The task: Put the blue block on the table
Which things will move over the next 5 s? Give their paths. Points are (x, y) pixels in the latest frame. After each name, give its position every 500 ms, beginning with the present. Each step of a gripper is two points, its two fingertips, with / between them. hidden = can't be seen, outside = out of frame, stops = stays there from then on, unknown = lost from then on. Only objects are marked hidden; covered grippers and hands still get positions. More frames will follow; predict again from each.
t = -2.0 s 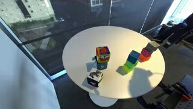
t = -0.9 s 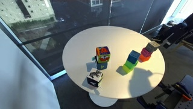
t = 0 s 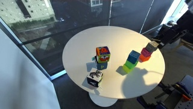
blue block: (134, 57) (134, 57) (134, 57) (134, 57) (134, 57) (134, 57) (134, 57) (134, 53) (134, 49) (135, 44) (134, 46)
gripper: (169, 44)/(159, 48) (159, 43)/(149, 48) (148, 43)/(139, 48) (144, 47)/(135, 53) (143, 51)/(134, 57) (142, 51)/(134, 59) (138, 53)/(131, 59) (137, 53)/(132, 57) (137, 48)/(132, 51) (138, 42)/(133, 45) (140, 41)/(134, 44)

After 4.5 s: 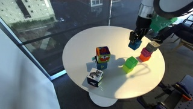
blue block: (135, 44) (134, 46) (134, 49) (133, 51) (132, 53) (131, 55) stops
gripper: (139, 42)/(133, 44) (139, 41)/(134, 44) (138, 45)/(132, 48) (136, 49)/(131, 51) (135, 51)/(130, 53) (136, 49)/(128, 54) (136, 46)/(127, 50) (142, 44)/(132, 49) (152, 42)/(141, 48) (161, 38)/(149, 45) (164, 36)/(154, 44)

